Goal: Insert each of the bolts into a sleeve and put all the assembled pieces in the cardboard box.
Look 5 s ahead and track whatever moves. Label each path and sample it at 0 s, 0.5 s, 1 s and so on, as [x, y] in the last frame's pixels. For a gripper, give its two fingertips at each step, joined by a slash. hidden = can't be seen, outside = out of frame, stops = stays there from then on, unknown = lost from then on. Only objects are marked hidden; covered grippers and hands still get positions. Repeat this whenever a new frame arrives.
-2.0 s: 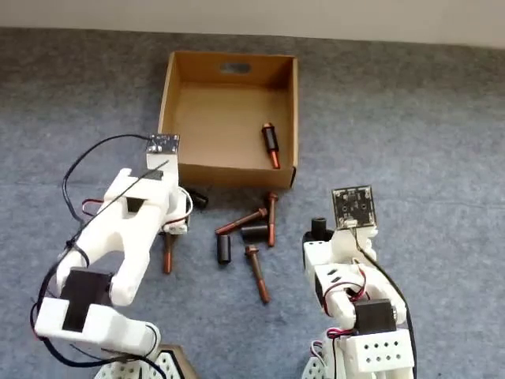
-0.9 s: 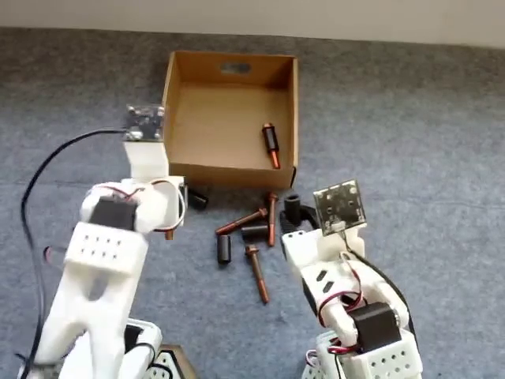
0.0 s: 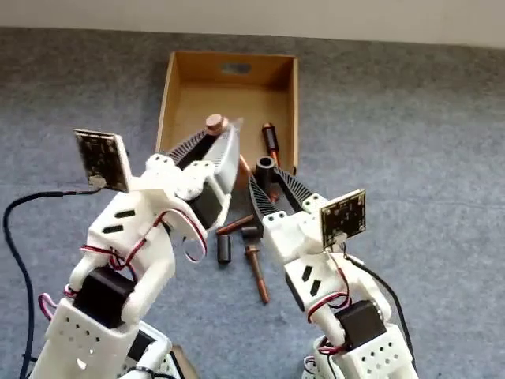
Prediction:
copper bolt: [232, 148] [248, 148] [250, 141] [258, 137] [267, 133] [270, 130] [263, 128] [256, 126] [256, 131] [259, 139] [261, 147]
left gripper: [213, 130]/[236, 125] [230, 129]/[254, 124] [230, 122]/[255, 117] [242, 117]/[267, 115] [258, 113]/[281, 113] [263, 109]/[285, 110] [254, 106]/[276, 107] [244, 103]/[267, 104] [245, 109]/[268, 110] [249, 117]/[271, 118] [252, 126]/[274, 128]

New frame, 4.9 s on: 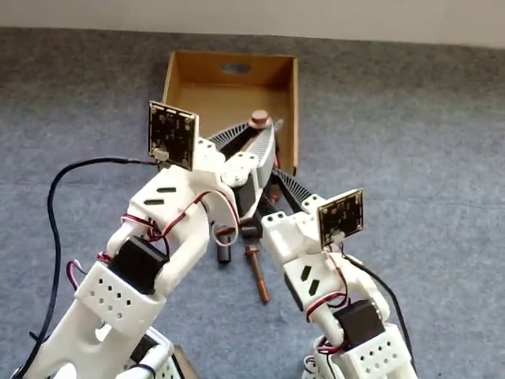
copper bolt: [261, 144] [260, 159] [257, 164] hidden [264, 182] [261, 167] [256, 142] [252, 142] [249, 141] [251, 143] [254, 145]
black sleeve: [263, 174] [263, 174] [259, 174] hidden [264, 178] [261, 163] [256, 139] [252, 138] [248, 138] [251, 139] [254, 141]
left gripper: [252, 123]/[274, 125] [252, 139]/[273, 141] [247, 145]/[269, 146] [248, 146]/[274, 150] [240, 150]/[270, 153] [187, 182]/[211, 184] [110, 231]/[123, 234] [123, 235]/[135, 238] [135, 239]/[146, 242] stops
right gripper: [250, 177]/[273, 169] [250, 177]/[274, 170] [247, 177]/[269, 170] [248, 177]/[270, 169] [250, 177]/[272, 169] [247, 163]/[270, 155] [242, 140]/[266, 131] [241, 140]/[262, 134] [240, 140]/[257, 137] [243, 141]/[259, 139] [246, 143]/[263, 141]

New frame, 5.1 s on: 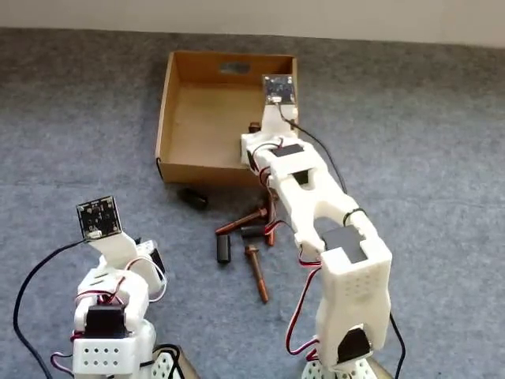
black sleeve: [193, 198] [193, 198] [193, 198] [193, 198] hidden hidden hidden hidden hidden hidden [327, 232]
left gripper: [137, 240]/[148, 242] [137, 240]/[148, 242] [137, 240]/[148, 242] [127, 240]/[139, 241] stops
right gripper: [247, 144]/[264, 141] [251, 138]/[272, 135] [256, 134]/[280, 130] [208, 209]/[226, 197] [181, 213]/[201, 197] [181, 209]/[199, 192] [177, 205]/[197, 189] [182, 205]/[197, 190] [185, 204]/[196, 190] [230, 209]/[244, 200] [304, 230]/[320, 228]

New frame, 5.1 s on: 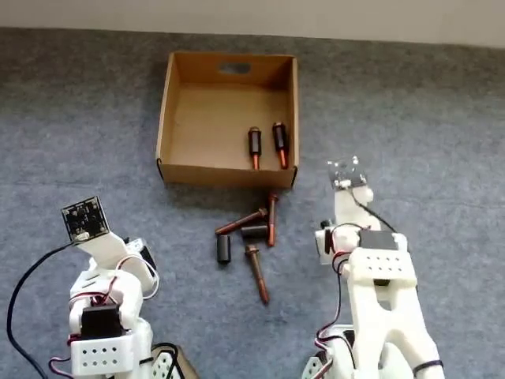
black sleeve: [327, 232] hidden hidden hidden hidden [323, 219] [324, 220] [325, 221] [327, 221] [332, 221] [335, 220]
left gripper: [127, 240]/[139, 241] [127, 240]/[139, 241] [127, 240]/[139, 241] [132, 232]/[145, 233] [138, 224]/[151, 226] [143, 216]/[157, 218] [184, 236]/[206, 240] [225, 256]/[256, 261] [244, 263]/[264, 269] [247, 258]/[262, 264] [250, 255]/[263, 261]
right gripper: [320, 235]/[336, 234] [315, 247]/[331, 244] [310, 246]/[326, 242] [311, 238]/[328, 235] [312, 230]/[330, 228] [312, 223]/[331, 221] [313, 222]/[333, 221] [314, 222]/[335, 221] [315, 222]/[336, 221] [321, 221]/[342, 221] [323, 220]/[344, 221]

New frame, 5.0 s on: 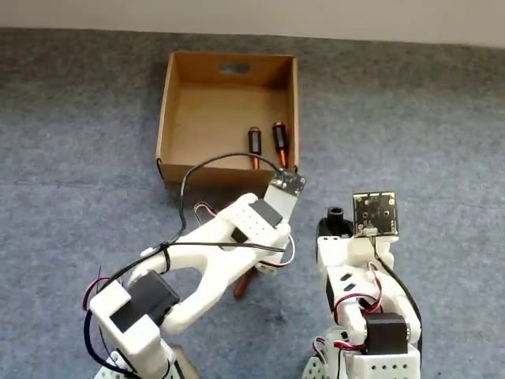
black sleeve: [335, 220] [335, 220] [326, 212] [328, 196] [329, 181] [330, 176] [331, 176] [331, 176] [331, 177] hidden [330, 178]
copper bolt: [250, 272] [249, 268] [266, 204] [284, 174] [302, 144] [309, 135] [317, 133] [327, 133] [338, 133] [335, 141] [332, 134]
left gripper: [250, 255]/[263, 261] [249, 252]/[262, 258] [259, 191]/[277, 197] [273, 160]/[293, 164] [287, 129]/[310, 131] [293, 120]/[316, 122] [303, 118]/[326, 120] [318, 117]/[340, 120] [333, 116]/[354, 120] [331, 123]/[350, 127] [325, 116]/[348, 120]
right gripper: [323, 220]/[344, 221] [323, 220]/[344, 221] [314, 210]/[335, 210] [316, 192]/[339, 193] [318, 175]/[342, 176] stops

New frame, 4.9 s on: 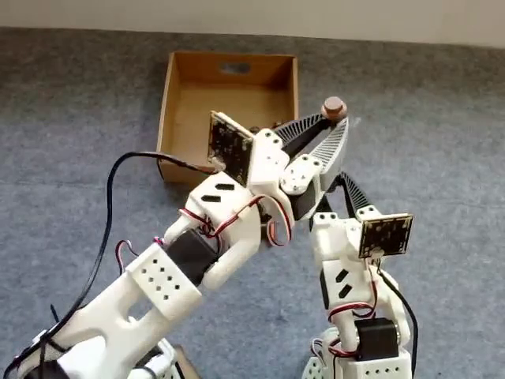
black sleeve: [331, 178] [330, 178] [330, 178] [329, 178] hidden hidden hidden [329, 175] [351, 151] [327, 135] [271, 124]
copper bolt: [332, 133] [331, 138] [329, 148] [330, 152] [325, 162] [323, 172] [327, 183] [329, 180] [350, 153] [326, 137] [272, 128]
left gripper: [325, 115]/[348, 118] [324, 121]/[346, 125] [322, 132]/[342, 137] [325, 136]/[344, 141] [320, 147]/[338, 152] [316, 157]/[335, 163] [315, 167]/[340, 173] [292, 175]/[315, 185] [184, 199]/[196, 205] [141, 215]/[149, 219] [142, 226]/[150, 229]
right gripper: [319, 171]/[343, 173] [318, 171]/[342, 173] [317, 171]/[342, 173] [317, 172]/[342, 174] [314, 173]/[338, 175] [313, 173]/[336, 175] [317, 172]/[341, 174] [320, 167]/[345, 169] [340, 139]/[371, 143] [315, 124]/[345, 128] [261, 120]/[285, 121]

